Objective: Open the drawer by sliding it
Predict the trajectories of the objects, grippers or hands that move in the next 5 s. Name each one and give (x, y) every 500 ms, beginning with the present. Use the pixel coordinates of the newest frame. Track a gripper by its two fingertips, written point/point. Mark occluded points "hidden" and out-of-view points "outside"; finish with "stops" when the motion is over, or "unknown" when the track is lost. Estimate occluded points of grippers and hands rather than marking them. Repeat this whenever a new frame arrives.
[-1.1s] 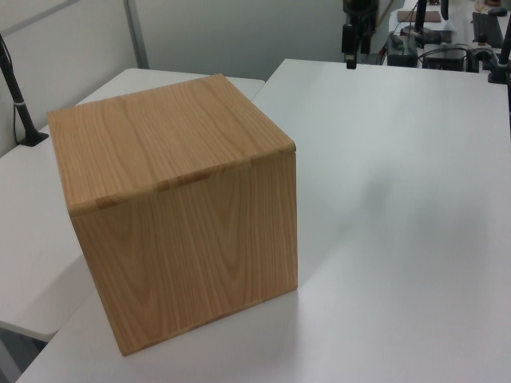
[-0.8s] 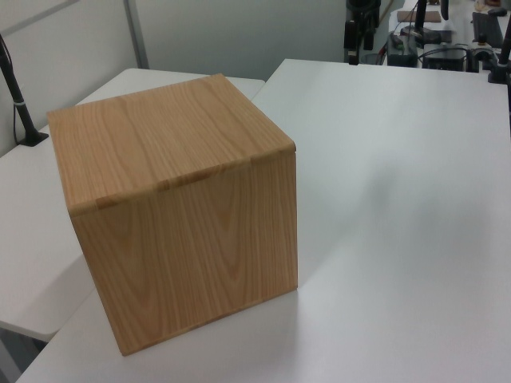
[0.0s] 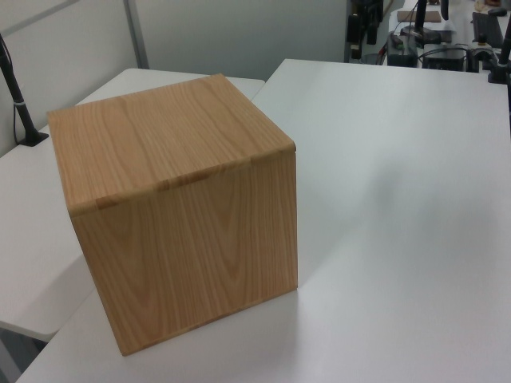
wooden drawer: hidden hidden hidden hidden hidden hidden hidden hidden (211, 164) (231, 158) (260, 149)
black robot gripper: (356, 57)/(371, 43) (355, 58)/(371, 44) (354, 64)/(370, 49) (354, 65)/(368, 51) (339, 70)/(362, 60) (295, 100)/(326, 96) (269, 123)/(298, 124) (266, 132)/(280, 135) (273, 134)/(278, 136) (291, 128)/(297, 130) (319, 119)/(324, 120)

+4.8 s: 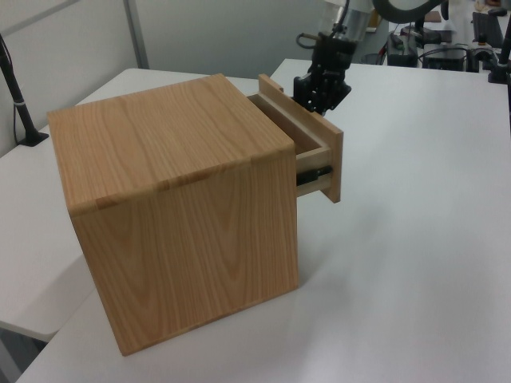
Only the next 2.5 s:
wooden drawer: (251, 152) (272, 145) (290, 140) (301, 136) stops
black robot gripper: (310, 122)/(315, 124) (330, 114)/(336, 116) (346, 107)/(352, 109) (355, 101)/(361, 102) (349, 83)/(376, 85) (366, 44)/(394, 45)

